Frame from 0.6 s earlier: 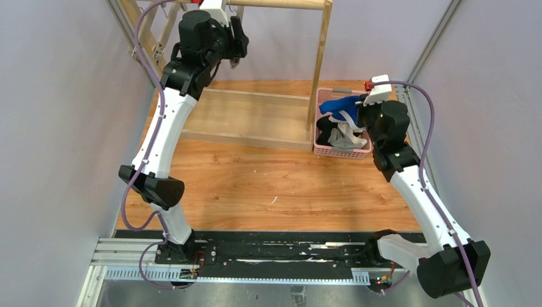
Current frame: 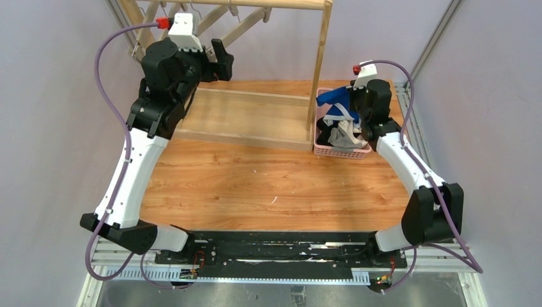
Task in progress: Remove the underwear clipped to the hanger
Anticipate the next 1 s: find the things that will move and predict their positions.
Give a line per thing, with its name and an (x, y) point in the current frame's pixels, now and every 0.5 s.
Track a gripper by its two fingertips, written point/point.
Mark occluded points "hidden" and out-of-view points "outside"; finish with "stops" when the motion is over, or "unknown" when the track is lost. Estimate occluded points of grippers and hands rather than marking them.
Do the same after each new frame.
robot's left gripper: (201, 54)/(231, 55) (194, 88)/(223, 91) (180, 114)/(210, 116)
robot's right gripper: (352, 92)/(354, 92) (341, 111)/(359, 109) (358, 103)/(381, 102)

